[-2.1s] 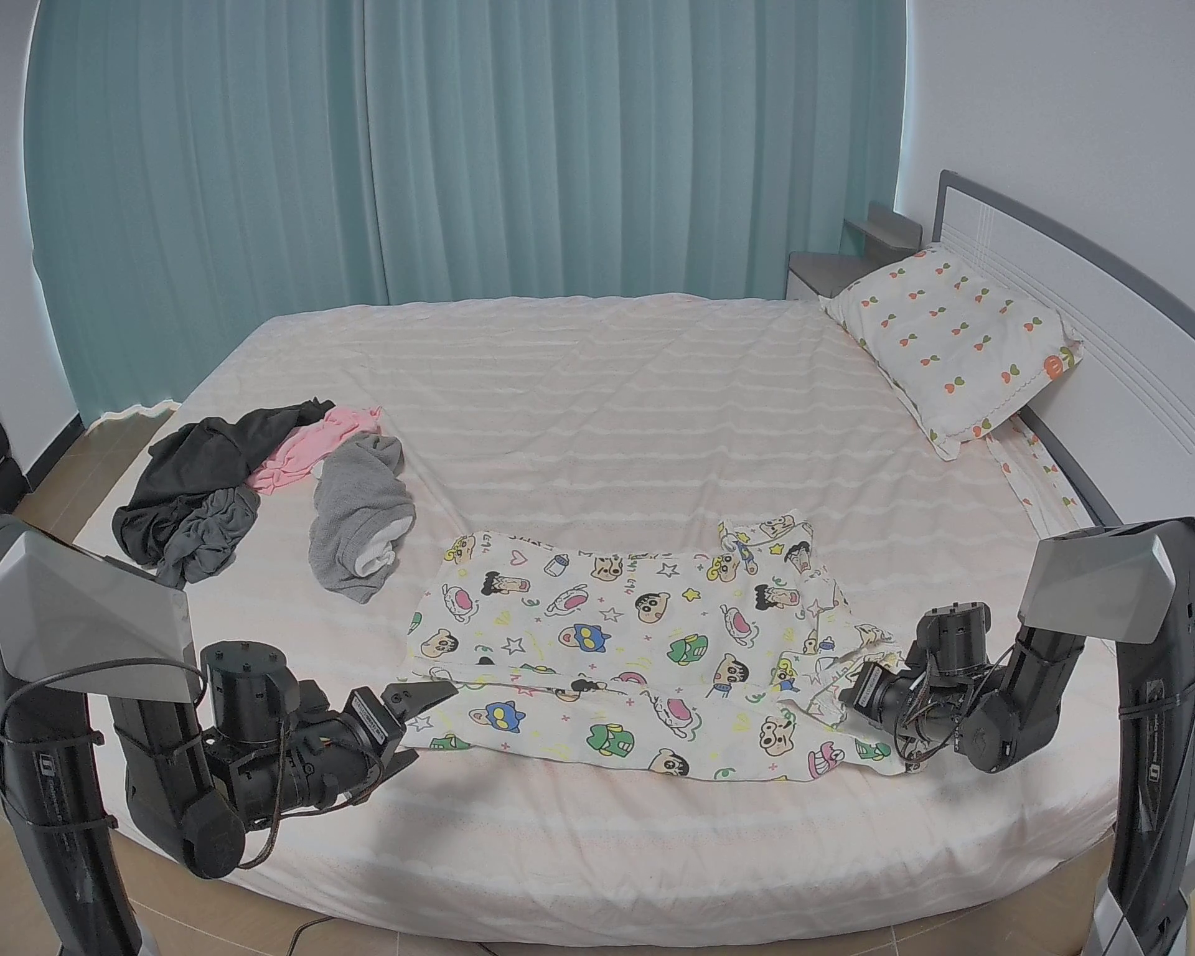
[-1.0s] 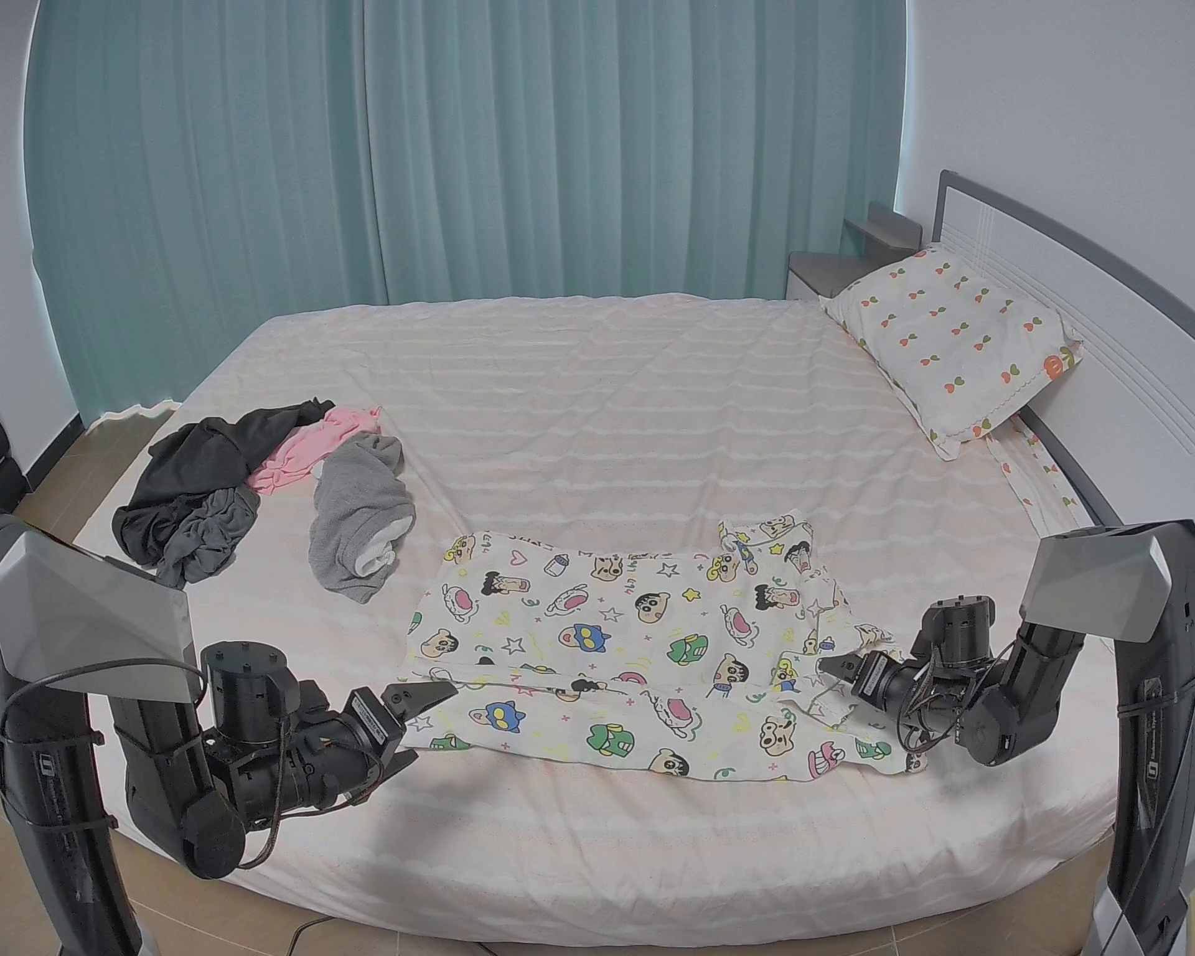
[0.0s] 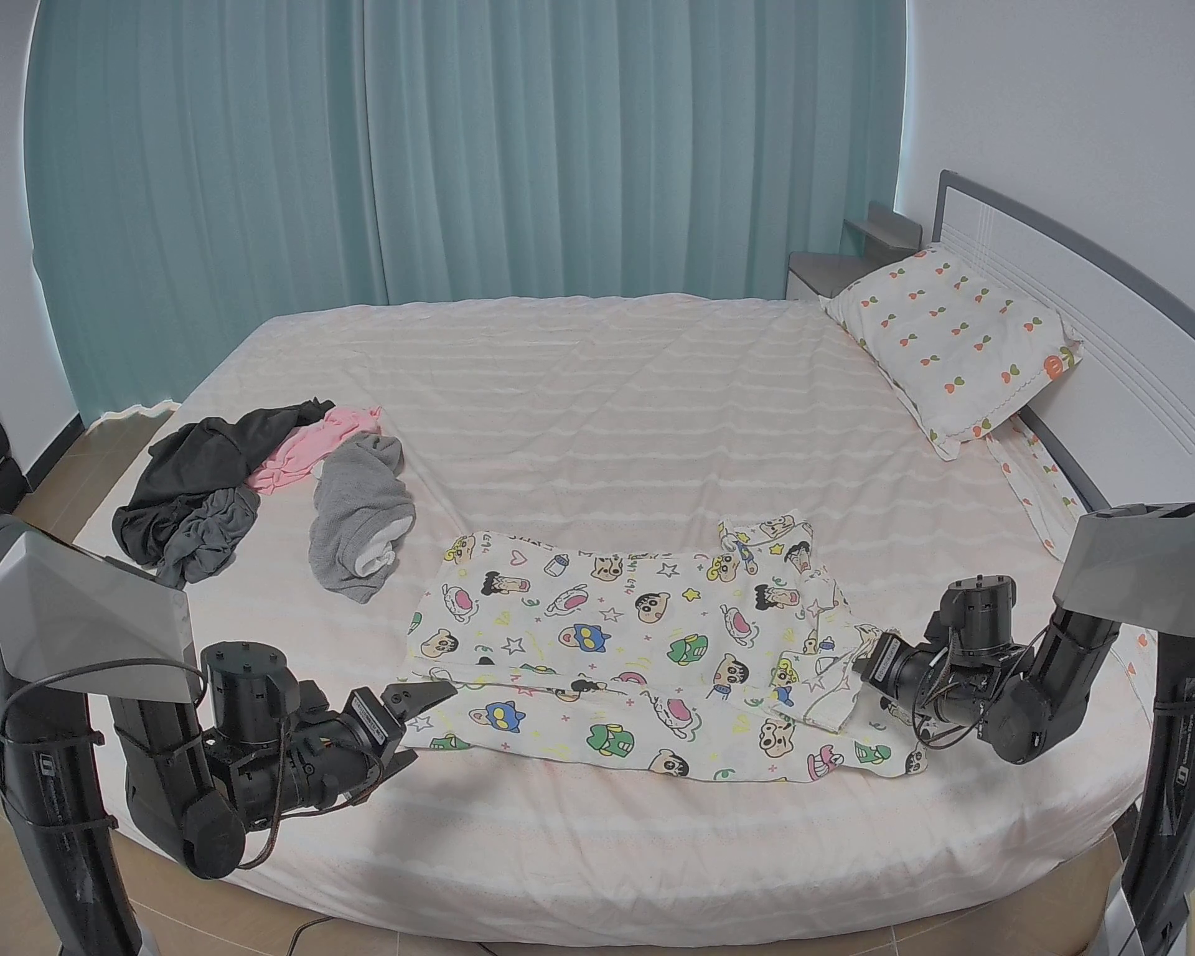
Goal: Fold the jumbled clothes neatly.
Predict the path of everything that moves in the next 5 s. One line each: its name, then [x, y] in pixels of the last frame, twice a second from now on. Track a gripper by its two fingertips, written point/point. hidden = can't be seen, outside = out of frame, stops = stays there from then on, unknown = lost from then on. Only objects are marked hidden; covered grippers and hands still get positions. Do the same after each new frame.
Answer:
robot's right gripper: [857, 665]/[859, 666] [858, 672]/[860, 673] [859, 733]/[861, 734] [825, 746]/[884, 772] [865, 729]/[924, 754] [862, 719]/[918, 739] [844, 719]/[897, 736] [881, 694]/[882, 695] [888, 667]/[890, 667] [871, 659]/[918, 684] [915, 604]/[960, 640]

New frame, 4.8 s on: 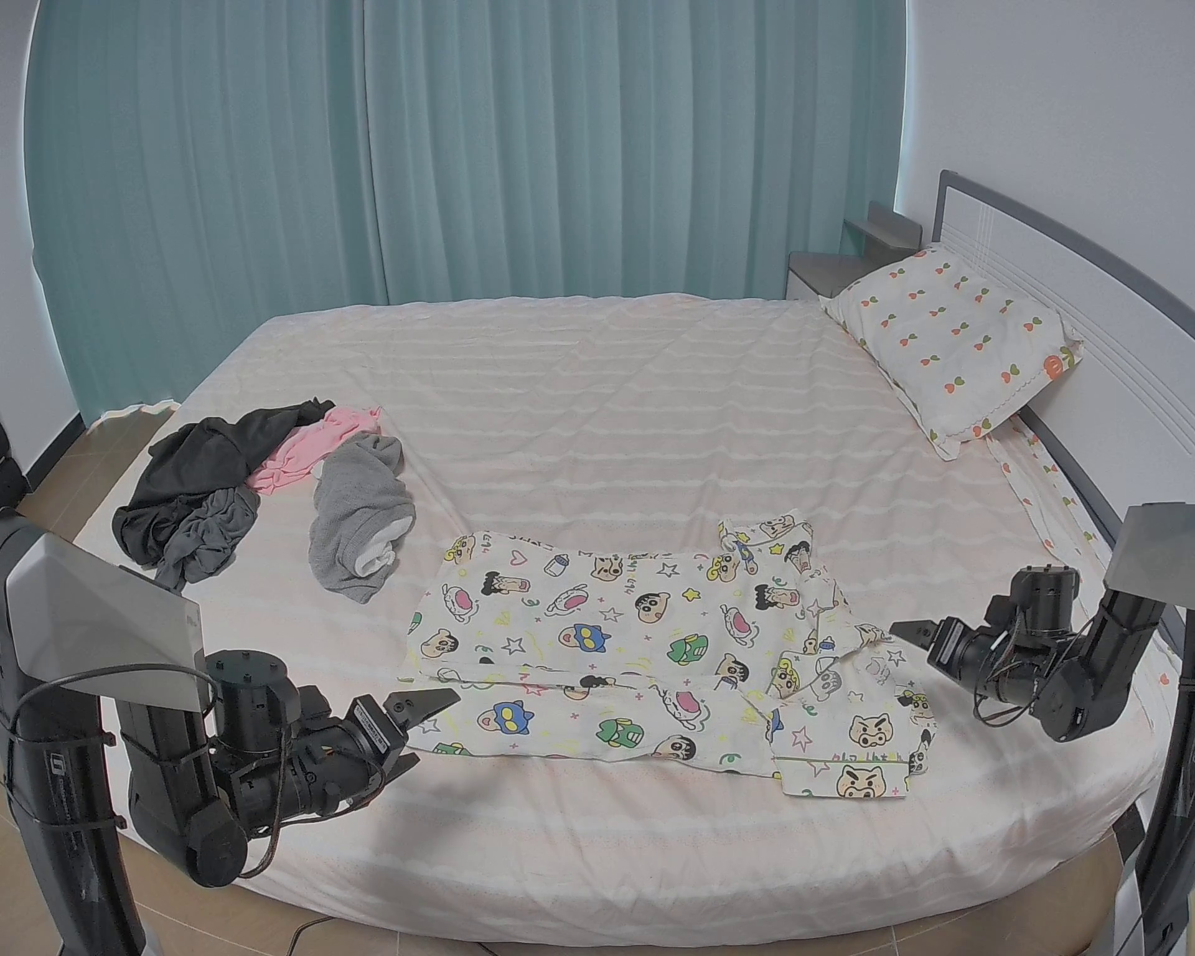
white cartoon-print pajama shirt: [661, 657] [661, 659] [664, 689] [667, 708] stops
robot's left gripper: [415, 755]/[454, 697] [418, 755]/[457, 698] [417, 756]/[456, 698] [407, 714]/[443, 655] [407, 649]/[458, 599] [403, 599]/[463, 571] [412, 613]/[471, 589] [426, 616]/[485, 594] [444, 600]/[448, 599] [433, 581]/[436, 580] [431, 575]/[434, 574]
robot's right gripper: [902, 620]/[948, 654] [906, 603]/[952, 637] [897, 615]/[944, 647] [882, 622]/[930, 653] [878, 628]/[927, 658] [869, 637]/[918, 664] [861, 647]/[911, 671] [856, 655]/[906, 678] [854, 656]/[904, 680] [842, 636]/[895, 664] [823, 551]/[877, 581]

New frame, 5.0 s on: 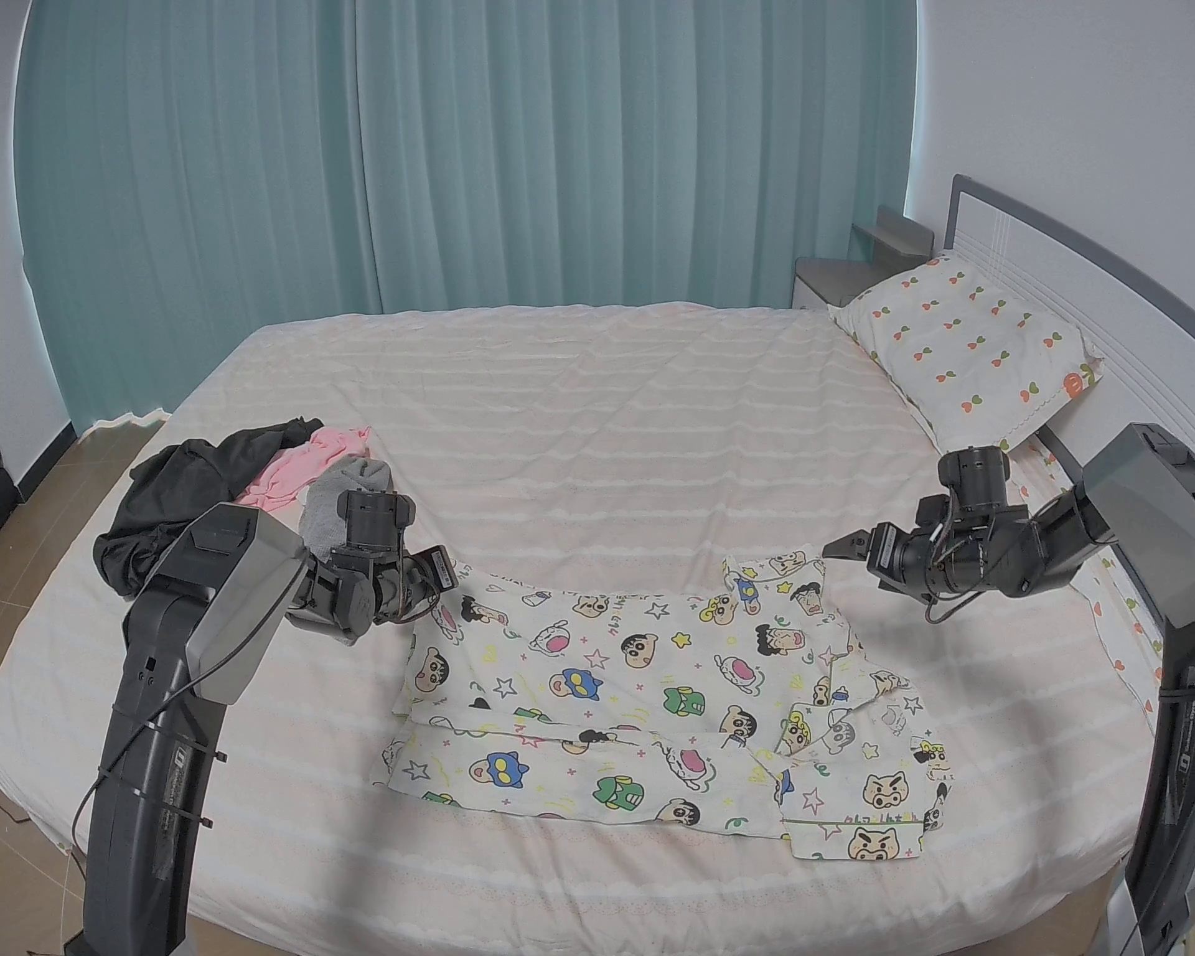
robot's right gripper: [823, 551]/[877, 581] [787, 593]/[843, 624] [773, 649]/[827, 688] [802, 636]/[848, 684] [839, 554]/[885, 608] [862, 375]/[909, 433] [832, 488]/[882, 516] [808, 550]/[856, 570] [787, 567]/[836, 588] [781, 576]/[831, 597] [784, 601]/[798, 606]

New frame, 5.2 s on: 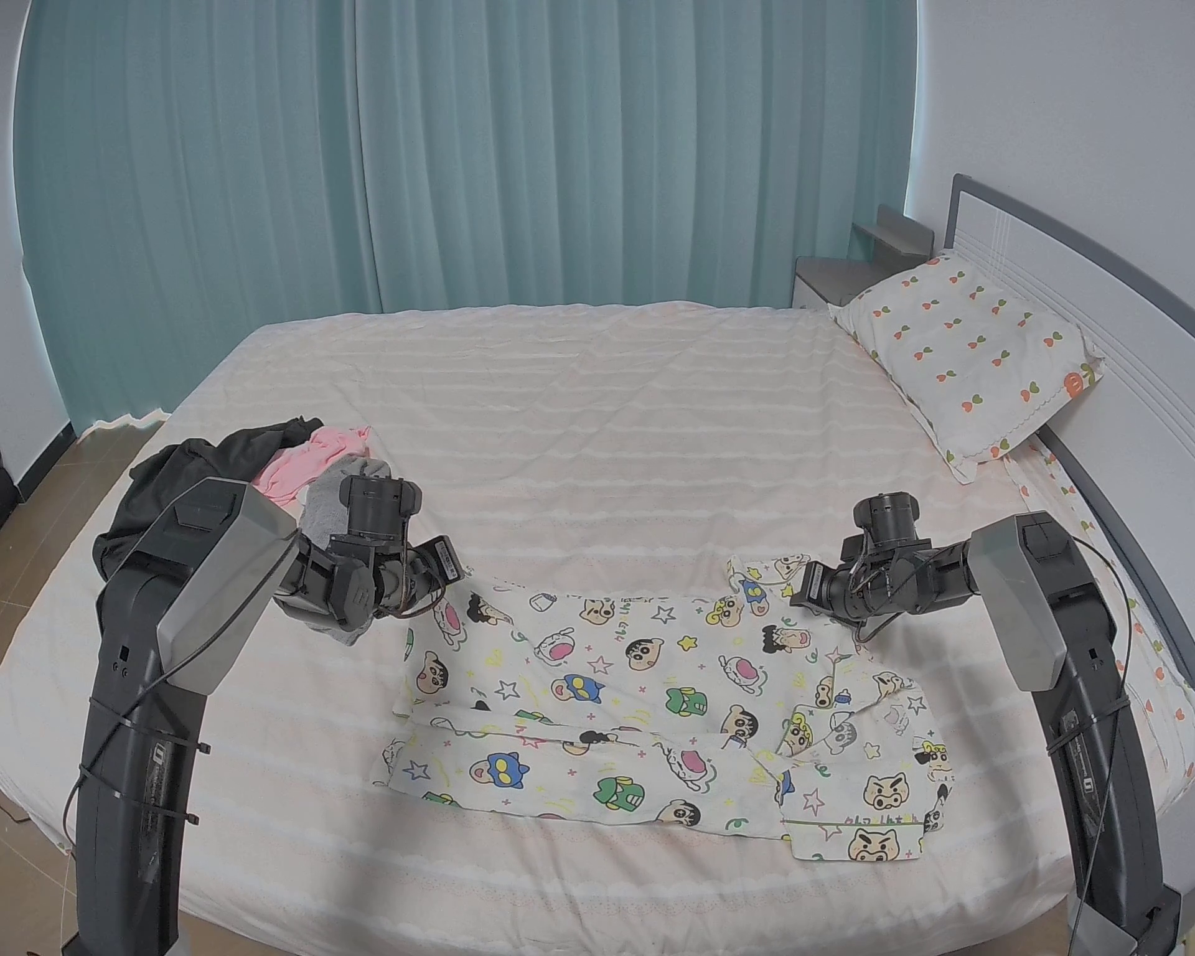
white cartoon-print pajama shirt: [663, 706] [665, 700] [667, 698] [667, 708] [669, 730] [671, 745] stops
robot's left gripper: [439, 573]/[442, 571] [435, 558]/[438, 557] [432, 558]/[435, 557] [428, 580]/[431, 579] [422, 617]/[425, 617] [430, 665]/[433, 664] [430, 676]/[433, 676] [421, 679]/[425, 678] [410, 668]/[412, 666] [390, 687]/[438, 665] [353, 684]/[413, 645]
robot's right gripper: [795, 599]/[798, 600] [813, 552]/[815, 553] [822, 555]/[824, 556] [830, 587]/[832, 588] [842, 646]/[844, 647] [841, 722]/[844, 722] [845, 748]/[847, 748] [842, 746]/[903, 749] [888, 700]/[946, 712] [861, 674]/[921, 689] [815, 658]/[876, 681]

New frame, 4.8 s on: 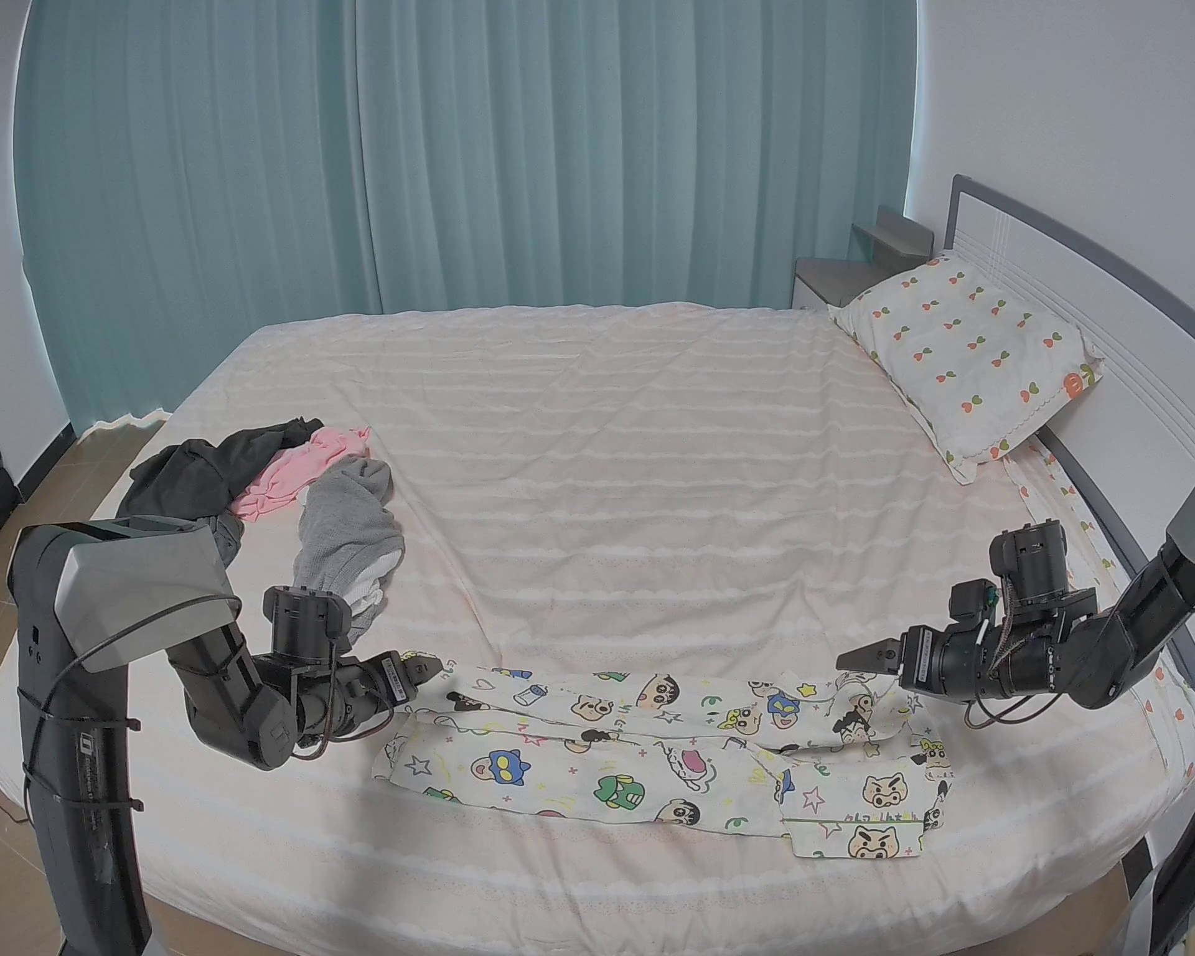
robot's left gripper: [365, 691]/[431, 663] [354, 731]/[401, 671] [361, 717]/[392, 654] [364, 749]/[396, 688] [364, 750]/[397, 689] [366, 750]/[399, 689] [365, 752]/[401, 695] [365, 755]/[402, 698] [365, 755]/[402, 698] [375, 732]/[417, 674] [391, 692]/[437, 622]
robot's right gripper: [836, 659]/[896, 680] [784, 677]/[846, 697] [795, 704]/[858, 721] [835, 715]/[898, 729] [827, 657]/[889, 674] [758, 666]/[824, 679] [803, 700]/[869, 711] [814, 718]/[881, 726] [811, 698]/[881, 705] [807, 650]/[875, 677] [825, 634]/[873, 672]

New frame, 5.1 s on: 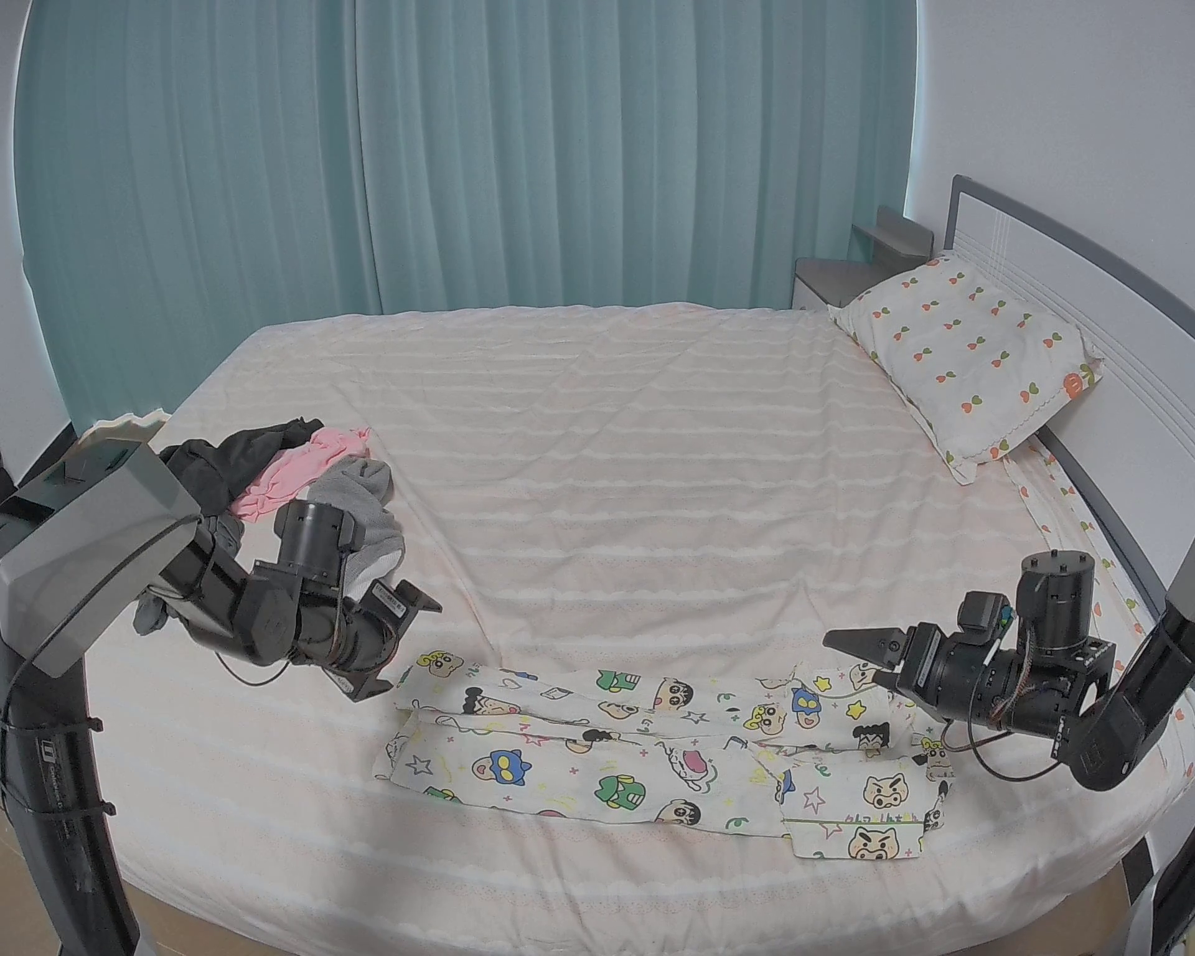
robot's left gripper: [393, 680]/[439, 608] [396, 688]/[457, 630] [386, 666]/[456, 634] [401, 678]/[465, 672] [417, 673]/[480, 665] [441, 681]/[446, 680] [448, 621]/[450, 621] [472, 600]/[475, 600] [447, 640]/[450, 639] [437, 681]/[440, 680] [424, 693]/[427, 693]
robot's right gripper: [831, 644]/[877, 681] [835, 679]/[880, 716] [832, 687]/[878, 723] [822, 703]/[871, 732] [816, 712]/[864, 737] [815, 719]/[863, 744] [811, 723]/[860, 748] stops

